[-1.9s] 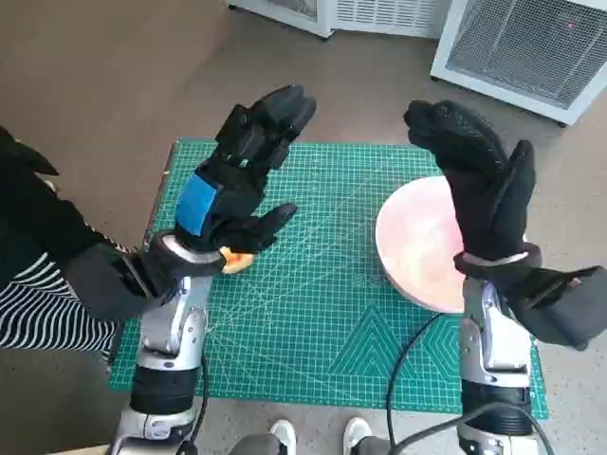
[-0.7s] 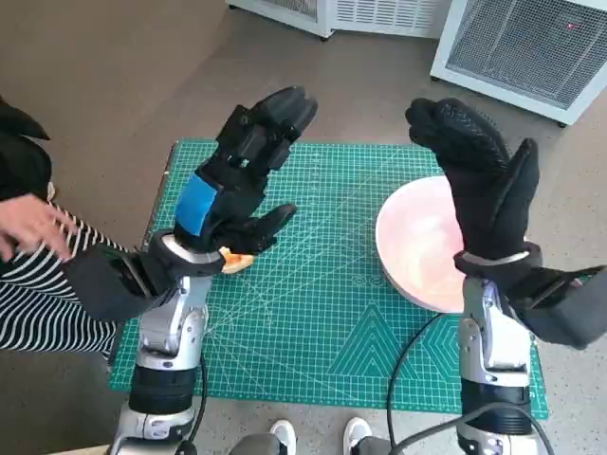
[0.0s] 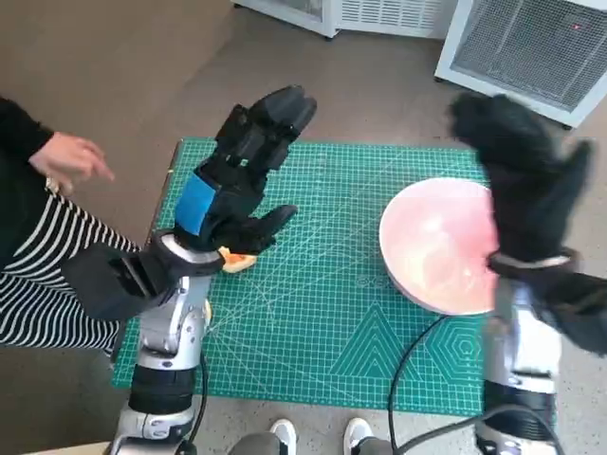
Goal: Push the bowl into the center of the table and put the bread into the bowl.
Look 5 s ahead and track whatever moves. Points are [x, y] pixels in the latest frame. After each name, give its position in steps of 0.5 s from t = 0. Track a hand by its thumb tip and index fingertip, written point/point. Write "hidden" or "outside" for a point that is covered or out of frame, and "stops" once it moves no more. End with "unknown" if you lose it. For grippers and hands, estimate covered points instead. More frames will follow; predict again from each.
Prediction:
pink bowl: [451, 245] [451, 245] [451, 245] [448, 243] [446, 241] [410, 239] [373, 242] [358, 240] [352, 239] stops
left robot hand: [294, 209]/[300, 90] [287, 207]/[292, 90] [285, 207]/[290, 91] [282, 207]/[286, 91] [278, 207]/[282, 90] [274, 213]/[275, 95] [270, 217]/[268, 101] [266, 219]/[259, 102] [260, 219]/[252, 102] [258, 216]/[251, 99] [274, 213]/[270, 87]
right robot hand: [585, 143]/[495, 98] [605, 156]/[598, 100] outside outside [573, 191]/[529, 178] [525, 180]/[483, 172] [485, 163]/[442, 155] [478, 150]/[431, 141] [491, 132]/[438, 117] [513, 123]/[448, 92] [503, 147]/[409, 109]
human hand: [69, 191]/[113, 177] [67, 183]/[101, 166] [63, 197]/[101, 182] [64, 194]/[94, 179] [65, 191]/[87, 176] [65, 191]/[85, 176] [69, 188]/[86, 179] [69, 189]/[85, 178] [68, 191]/[85, 178] [68, 191]/[87, 178] [66, 197]/[83, 174]

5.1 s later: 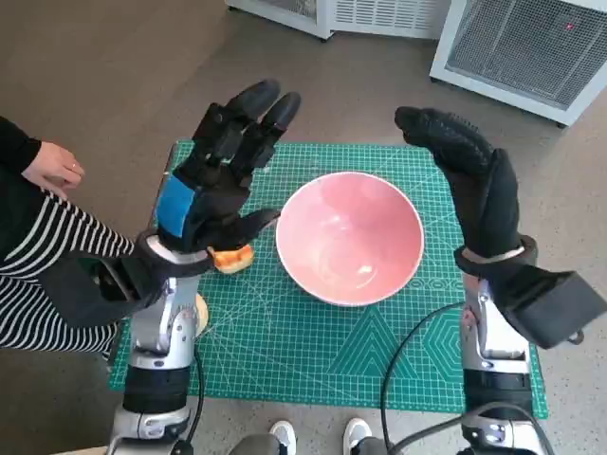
long ridged bread roll: [226, 238] [226, 238] [226, 238] [226, 238] [226, 238] [226, 238] [226, 238] [225, 249] [221, 255] stops
left robot hand: [278, 212]/[275, 84] [265, 207]/[271, 75] [214, 195]/[238, 86] [187, 217]/[236, 133] [184, 239]/[239, 176] [188, 258]/[245, 212] [198, 266]/[258, 225] [201, 257]/[250, 237] [213, 232]/[239, 225] [210, 186]/[235, 179] [198, 196]/[237, 175]
right robot hand: [500, 152]/[400, 114] [492, 155]/[392, 119] [498, 160]/[395, 119] [501, 165]/[397, 122] [502, 166]/[398, 122] [503, 165]/[399, 121] [504, 166]/[400, 122] [504, 166]/[401, 123] [504, 166]/[402, 124] [510, 169]/[407, 126] [515, 173]/[412, 128]
human hand: [65, 198]/[82, 173] [61, 200]/[79, 174] [51, 191]/[74, 171] outside outside [57, 192]/[75, 172] [59, 201]/[80, 177] [54, 191]/[80, 176] [54, 190]/[79, 174] outside outside

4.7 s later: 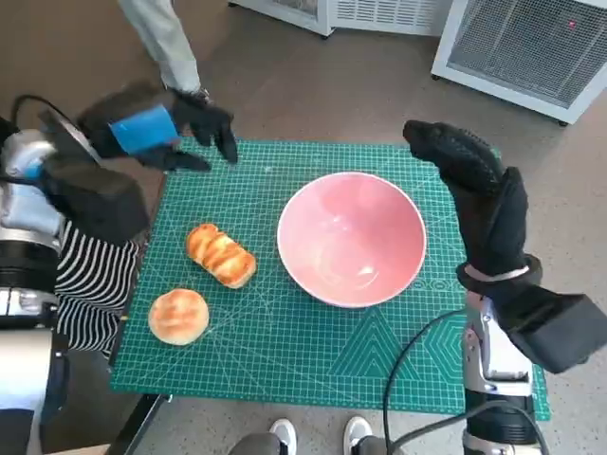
long ridged bread roll: [221, 255] [221, 255] [221, 255] [221, 255] [221, 255] [223, 254] [229, 243] [248, 192] [295, 149] [334, 184] [336, 227]
left robot hand: [209, 168]/[233, 160] [190, 215]/[239, 185] [187, 241]/[246, 201] [194, 253]/[254, 211] [200, 265]/[261, 221] [208, 269]/[259, 231] [216, 257]/[258, 225] [229, 211]/[279, 170] [272, 170]/[337, 127] [313, 203]/[373, 170] [314, 232]/[375, 203]
right robot hand: [512, 171]/[409, 127] [517, 174]/[414, 128] [518, 175]/[415, 129] [518, 175]/[415, 130] [517, 174]/[415, 131] [519, 175]/[415, 132] [522, 176]/[417, 131] [524, 176]/[418, 131] [522, 179]/[418, 135] [530, 183]/[424, 136] [538, 190]/[431, 140]
human hand: outside outside outside outside [65, 192]/[78, 177] [66, 196]/[78, 179] [67, 194]/[82, 175] [67, 190]/[83, 168] outside [60, 207]/[79, 196] outside

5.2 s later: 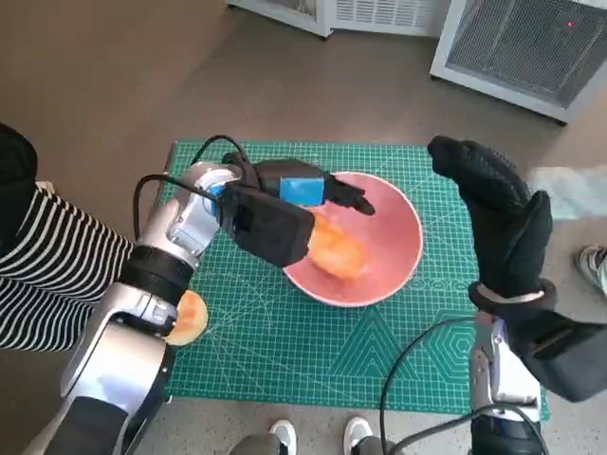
long ridged bread roll: [332, 246] [356, 237] stops
round bread bun: [178, 317] [178, 317] [178, 317] [178, 317] [178, 317] [178, 317] [184, 307] [196, 259] [228, 222] [285, 235] [342, 249]
left robot hand: [308, 241]/[373, 211] [272, 236]/[344, 165] [160, 254]/[230, 161] [125, 308]/[184, 219] [136, 339]/[194, 258] [160, 351]/[210, 281] [172, 333]/[215, 283] [181, 283]/[227, 240] [208, 246]/[260, 205] [265, 255]/[318, 224] [321, 265]/[376, 244]
right robot hand: [541, 193]/[434, 142] [541, 194]/[435, 141] [537, 199]/[431, 146] [531, 198]/[427, 146] [524, 192]/[418, 145] [522, 191]/[415, 146] [527, 192]/[421, 147] [533, 191]/[427, 145] [539, 191]/[432, 144] [544, 195]/[437, 145] [548, 198]/[441, 146]

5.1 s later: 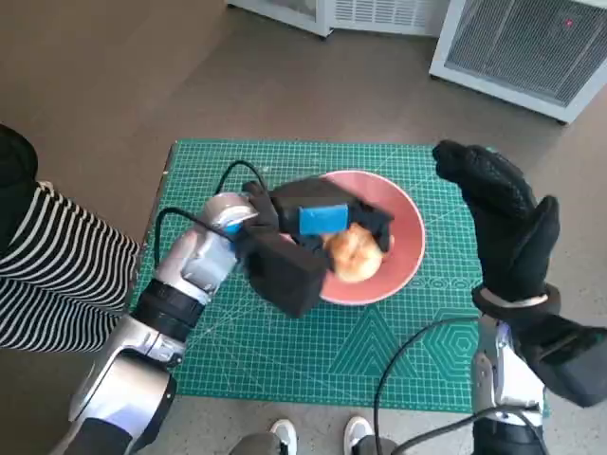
round bread bun: [353, 251] [343, 262] [335, 270] stops
left robot hand: [332, 267]/[388, 247] [335, 254]/[392, 204] [341, 211]/[395, 112] [324, 170]/[326, 30] [298, 179]/[295, 46] [291, 190]/[288, 51] [287, 193]/[283, 50] [284, 191]/[279, 45] [282, 190]/[274, 44] [268, 178]/[256, 32] [252, 169]/[235, 16]
right robot hand: [549, 199]/[442, 146] [562, 192]/[453, 137] [578, 181]/[463, 124] [593, 153]/[466, 90] [590, 141]/[462, 80] [568, 143]/[450, 85] [553, 143]/[443, 89] [543, 144]/[440, 91] [532, 147]/[434, 96] [523, 137]/[428, 87] [514, 130]/[419, 81]

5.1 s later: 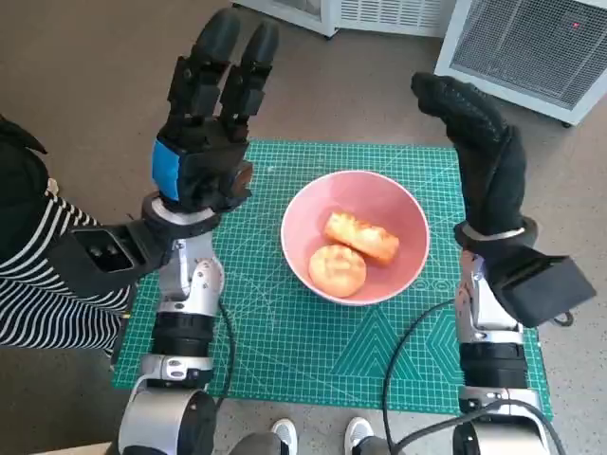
left robot hand: [249, 167]/[230, 12] [261, 174]/[245, 24] [274, 182]/[260, 35] [280, 190]/[267, 46] [278, 198]/[265, 56] [276, 203]/[257, 56] [275, 203]/[251, 54] [274, 201]/[249, 50] [270, 198]/[248, 50] stops
right robot hand: [512, 129]/[417, 80] [511, 135]/[418, 81] [511, 142]/[418, 83] [506, 147]/[416, 85] [496, 149]/[409, 90] [485, 148]/[401, 92] [476, 147]/[396, 95] [480, 145]/[398, 90] [482, 147]/[402, 89] [474, 149]/[396, 92] [466, 150]/[389, 95]

